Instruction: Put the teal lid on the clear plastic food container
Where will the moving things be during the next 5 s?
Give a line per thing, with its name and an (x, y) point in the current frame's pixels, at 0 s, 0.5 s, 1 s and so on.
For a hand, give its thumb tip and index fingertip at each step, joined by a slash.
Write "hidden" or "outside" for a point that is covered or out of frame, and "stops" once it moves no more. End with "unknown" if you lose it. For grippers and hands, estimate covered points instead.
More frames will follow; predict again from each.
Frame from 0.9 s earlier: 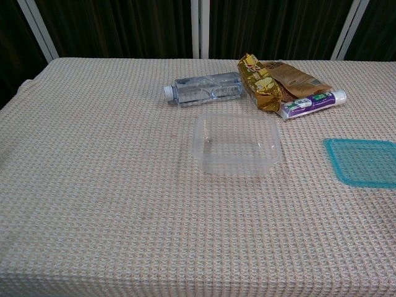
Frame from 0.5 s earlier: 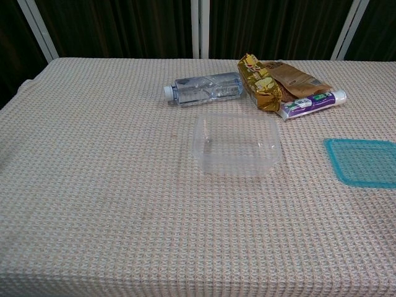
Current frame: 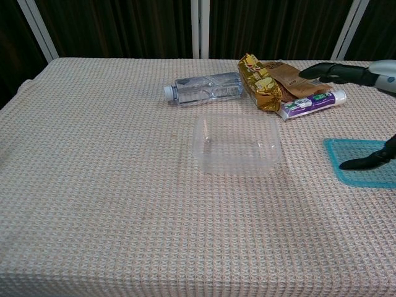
clear plastic food container: (237, 144) (238, 143) (245, 139) (275, 137) (294, 138) stops
teal plastic lid: (377, 163) (377, 163) (377, 163) (377, 163) (377, 163) (377, 163) (377, 163) (377, 162) (395, 141) (347, 119) (306, 123)
right five-fingered robot hand: (340, 166)/(299, 75) (248, 172)/(217, 98) (242, 166)/(210, 97) (269, 163)/(232, 98) (312, 158)/(272, 89) (368, 171)/(334, 96) (375, 189)/(340, 122) (372, 191)/(341, 127) (395, 170)/(367, 112) (357, 151)/(314, 87) (311, 153)/(272, 94)

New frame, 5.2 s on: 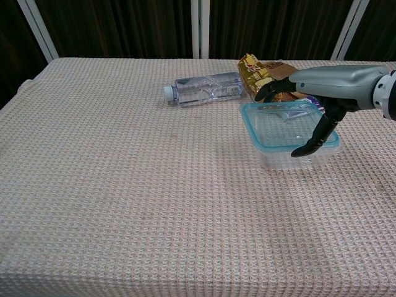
teal plastic lid: (290, 126) (296, 130) (295, 132) (295, 132) (295, 132) (295, 133) (295, 132) (294, 129) (292, 126) (290, 125) (296, 132)
right five-fingered robot hand: (292, 155)/(256, 99) (297, 157)/(264, 103) (295, 160)/(263, 105) (296, 165)/(259, 101) (303, 172)/(258, 100) (313, 200)/(257, 123) (316, 198)/(261, 119) (306, 180)/(257, 106) (288, 161)/(247, 98) (285, 167)/(246, 104) (328, 135)/(294, 58)

